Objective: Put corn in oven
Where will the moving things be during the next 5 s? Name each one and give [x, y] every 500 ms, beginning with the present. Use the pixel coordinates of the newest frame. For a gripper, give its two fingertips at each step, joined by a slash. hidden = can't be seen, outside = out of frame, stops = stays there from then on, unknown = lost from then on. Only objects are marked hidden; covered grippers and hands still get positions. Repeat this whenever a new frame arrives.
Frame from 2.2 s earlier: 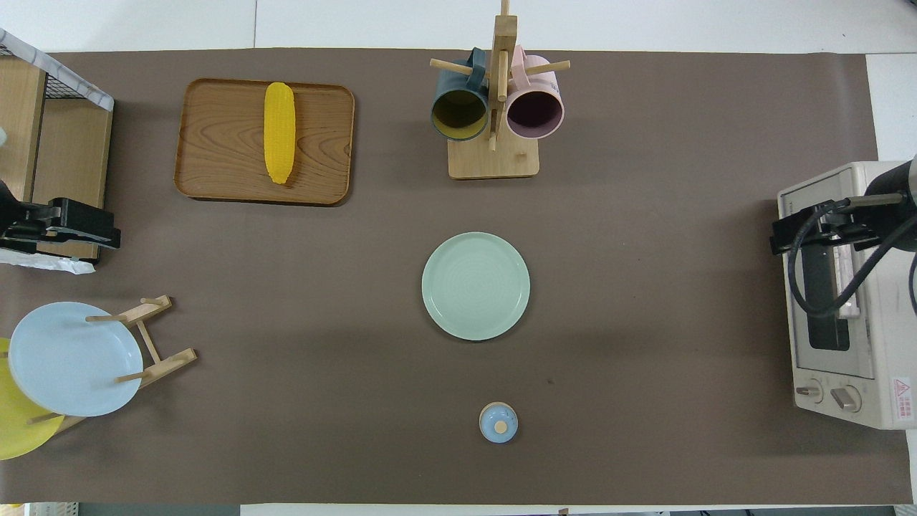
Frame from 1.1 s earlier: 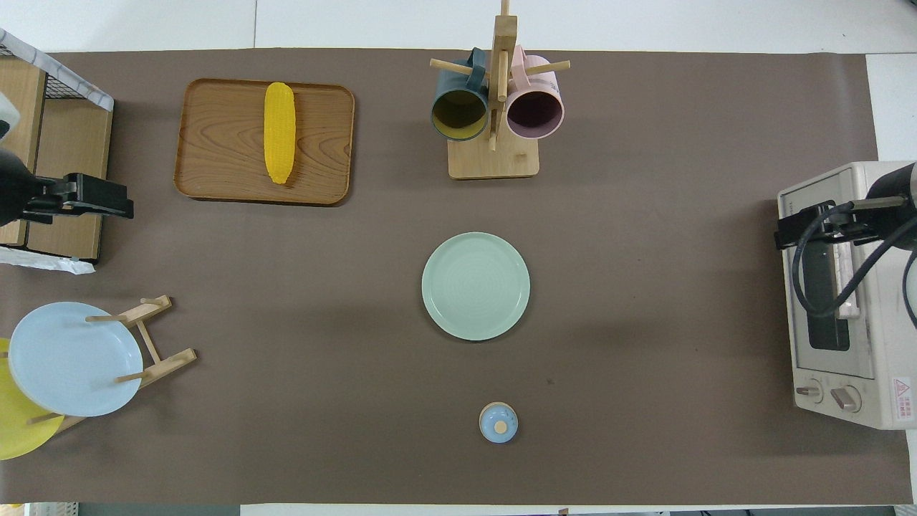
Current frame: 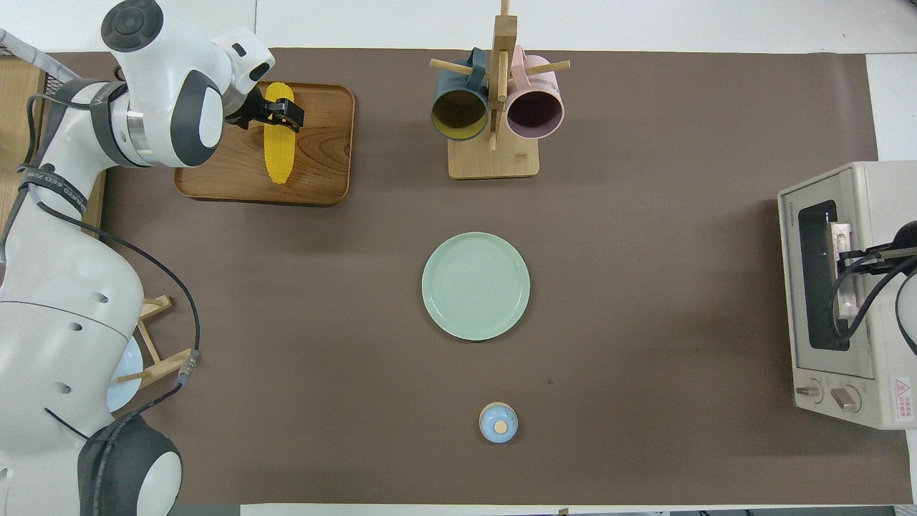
yellow corn cob: [279, 132] [279, 132] [281, 138] [304, 168] [408, 256] [469, 296] [481, 296] [477, 290] stops
toaster oven door: [827, 272] [824, 272] [808, 273] [781, 275] [761, 278] [750, 280] stops
robot's left gripper: [293, 124]/[245, 122] [293, 124]/[262, 122] [293, 124]/[264, 123] [336, 175]/[302, 174] [448, 258]/[415, 258] [484, 274]/[453, 274] [495, 281]/[465, 281] [489, 266]/[439, 266] [383, 203]/[323, 209] [234, 176]/[168, 186] [197, 195]/[124, 206]
robot's right gripper: [847, 265]/[847, 266] [844, 267]/[843, 267] [807, 266]/[806, 266] [743, 264]/[743, 264] [706, 260]/[706, 260] [695, 262]/[695, 262] [685, 265]/[685, 265] [653, 263]/[653, 263] [628, 259]/[604, 260] [519, 288]/[480, 290] [434, 300]/[400, 300]

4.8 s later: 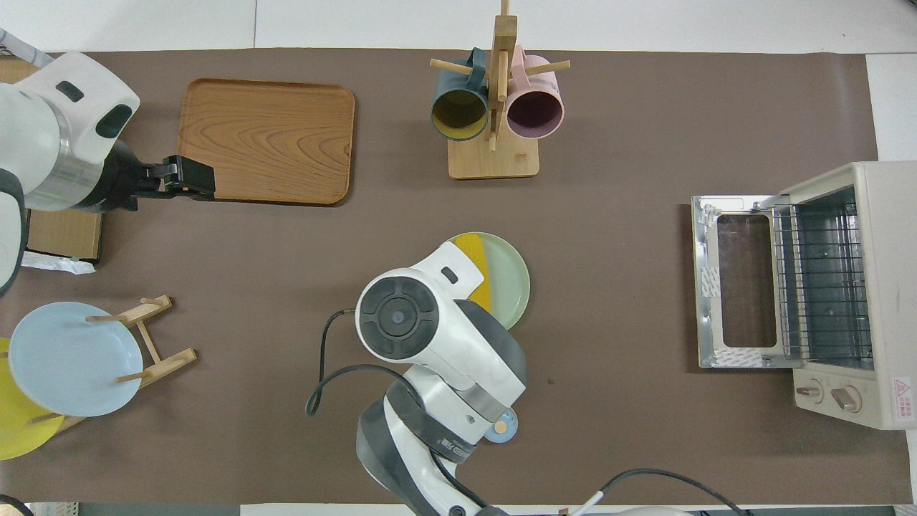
yellow corn cob: [473, 285] [473, 285] [473, 285] [485, 290] [527, 271] [635, 265] [671, 267] hidden hidden hidden hidden
light green plate: [476, 285] [476, 285] [476, 285] [481, 292] [517, 273] [624, 268] [705, 269] [810, 270] [819, 271] stops
robot's left gripper: [204, 190]/[133, 200] [191, 195]/[118, 207] [173, 212]/[97, 222] [139, 233]/[61, 242] [121, 226]/[45, 234] stops
robot's right gripper: [442, 306]/[406, 305] [438, 295]/[405, 296] [436, 299]/[416, 300] [433, 300]/[430, 300] [454, 278]/[453, 278] [561, 267]/[559, 267] [718, 269]/[717, 269] [767, 274]/[765, 274] [770, 282]/[768, 282] [774, 287]/[763, 288] [785, 276]/[737, 284]

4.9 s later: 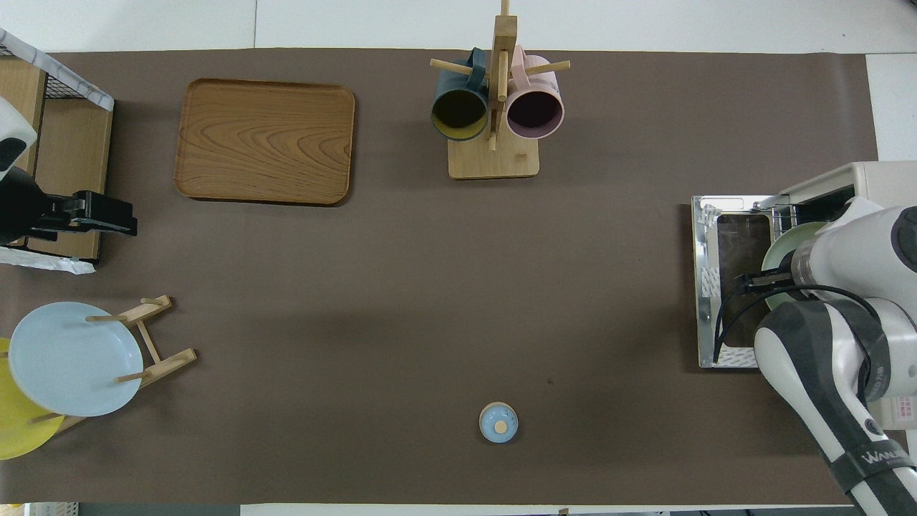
light green plate: [815, 275] hidden [820, 278] [820, 278] [820, 278] [820, 278] hidden hidden hidden [863, 278] [863, 278]
toaster oven door: [745, 281] [745, 281] [745, 281] [745, 281] [745, 281] [746, 281] [782, 276] [799, 274] [814, 273] [827, 272] [827, 272]
robot's right gripper: [792, 277]/[743, 284] [706, 298]/[699, 298] [675, 311]/[675, 311] [683, 316]/[682, 316] [691, 319]/[690, 319] [700, 316]/[700, 316] [763, 295]/[761, 295] [836, 293]/[829, 294] [852, 280]/[838, 283] [832, 252]/[802, 260] [843, 233]/[789, 247]

